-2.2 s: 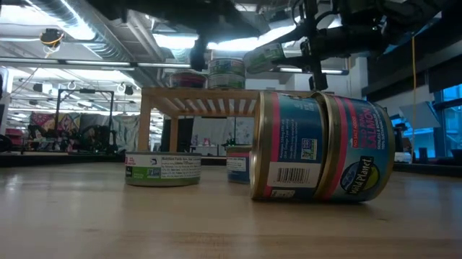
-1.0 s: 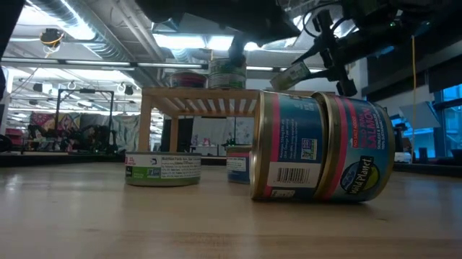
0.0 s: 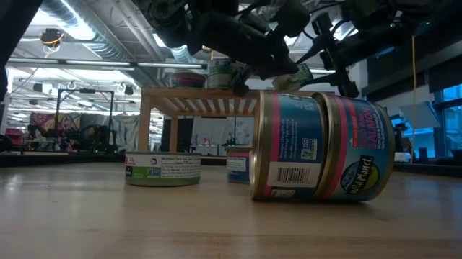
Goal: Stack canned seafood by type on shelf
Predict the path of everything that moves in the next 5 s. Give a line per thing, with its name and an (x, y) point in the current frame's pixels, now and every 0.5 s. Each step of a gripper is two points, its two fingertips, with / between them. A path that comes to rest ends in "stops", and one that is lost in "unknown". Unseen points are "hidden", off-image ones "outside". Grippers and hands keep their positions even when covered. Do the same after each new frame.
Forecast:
robot's left gripper: (296, 69)/(296, 69) (295, 68)/(295, 68) (296, 62)/(296, 62) (307, 48)/(307, 48) (304, 65)/(304, 65) (301, 67)/(301, 67) (302, 65)/(302, 65) (311, 55)/(312, 55) (313, 13)/(313, 13) (257, 14)/(257, 14) (220, 56)/(221, 55)
robot's right gripper: (292, 65)/(300, 83) (291, 61)/(300, 82) (291, 60)/(300, 82) (291, 60)/(300, 82) (292, 59)/(300, 81) (295, 50)/(303, 74) (294, 52)/(302, 75) (293, 56)/(301, 79) (305, 31)/(309, 56) (337, 41)/(339, 68) (349, 49)/(351, 78)

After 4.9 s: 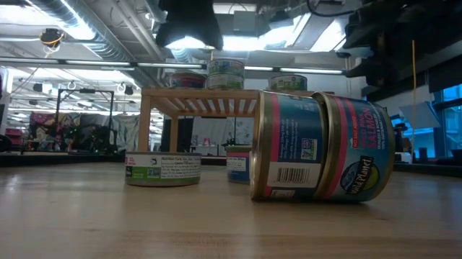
robot's left gripper: (222, 48)/(222, 48) (217, 98)/(228, 91) (218, 130)/(228, 125) (220, 145)/(229, 141) (226, 155)/(235, 151) (223, 157)/(231, 153) (225, 155)/(226, 155) (227, 155)/(227, 155) (233, 153)/(233, 153) (234, 149)/(234, 149) (235, 146)/(235, 146)
robot's right gripper: (345, 47)/(348, 75) (355, 77)/(357, 105) (335, 104)/(338, 131) (330, 115)/(334, 141) (323, 109)/(326, 136) (323, 139)/(329, 161) (309, 139)/(316, 164) (308, 134)/(313, 161) (305, 136)/(311, 161) (310, 134)/(314, 160) (309, 134)/(314, 160)

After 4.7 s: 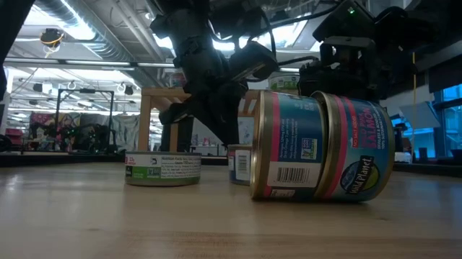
robot's left gripper: (234, 148)/(234, 148) (238, 141)/(238, 141) (238, 139)/(238, 139) (244, 134)/(244, 134) (245, 131)/(245, 131) (245, 129)/(245, 129) (245, 129)/(245, 129) (245, 128)/(245, 128) stops
robot's right gripper: (310, 134)/(314, 160) (304, 133)/(311, 159) (289, 131)/(297, 154) (287, 131)/(295, 153) (283, 127)/(288, 149) (283, 135)/(287, 157) (280, 132)/(285, 156) (283, 132)/(285, 155) (289, 127)/(289, 154) (287, 127)/(289, 154) (289, 123)/(290, 152)

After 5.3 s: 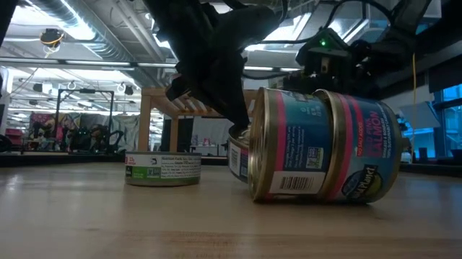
blue and pink salmon can: (258, 156) (258, 156) (258, 155) (259, 154) (259, 152) (260, 150) (259, 147) (260, 146) (259, 146) (257, 147) (259, 142)
blue and pink salmon can: (357, 147) (357, 147) (357, 147) (356, 147) (355, 147) (356, 147) (370, 146) (380, 145) (376, 145) (362, 146) (362, 146)
robot's left gripper: (245, 124)/(245, 124) (245, 123)/(245, 123) (245, 123)/(245, 123) (245, 120)/(245, 120) (248, 116)/(248, 116) (251, 114)/(251, 114) (251, 114)/(251, 114) (251, 113)/(251, 113) (252, 111)/(252, 111) (252, 111)/(252, 111) (260, 105)/(260, 105)
robot's right gripper: (287, 126)/(287, 155) (284, 124)/(283, 153) (282, 126)/(282, 155) (281, 129)/(282, 157) (280, 129)/(281, 156) (283, 132)/(283, 159) (291, 123)/(288, 154) (285, 124)/(284, 154) (287, 130)/(288, 160) (285, 136)/(286, 162) (283, 129)/(279, 154)

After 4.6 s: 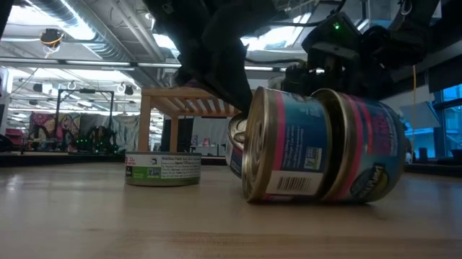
blue and pink salmon can: (257, 147) (259, 141) (261, 137) (259, 136) (254, 132) (243, 119) (231, 94) (219, 55) (218, 27) (225, 24) (225, 30)
robot's left gripper: (252, 110)/(252, 110) (260, 105)/(260, 105) (260, 104)/(260, 104) (260, 103)/(260, 103) (261, 96)/(267, 95) (251, 65)/(266, 59) (205, 32)/(215, 20) outside (160, 7)/outside (179, 42)/(188, 20) (190, 47)/(199, 23)
robot's right gripper: (282, 132)/(282, 159) (283, 129)/(279, 154) (283, 119)/(275, 145) (280, 124)/(274, 143) (277, 121)/(272, 140) (263, 106)/(259, 127) (250, 81)/(246, 105) (231, 39)/(226, 67) (237, 14)/(232, 39) (239, 17)/(236, 42) (239, 24)/(236, 48)

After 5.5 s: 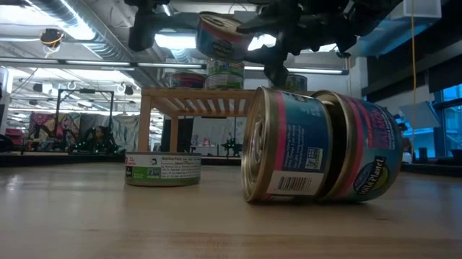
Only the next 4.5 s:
blue and pink salmon can: (224, 37) (223, 33) (224, 40) (225, 43) (227, 46) (227, 49) (227, 52) (227, 55) (228, 50) (229, 49)
robot's left gripper: (197, 29)/(204, 3) (196, 31)/(203, 6) (198, 41)/(206, 17) (199, 52)/(206, 28) (198, 55)/(206, 31) (198, 56)/(206, 34) (196, 59)/(204, 37) (196, 64)/(204, 43) (200, 56)/(206, 35) (202, 53)/(207, 31)

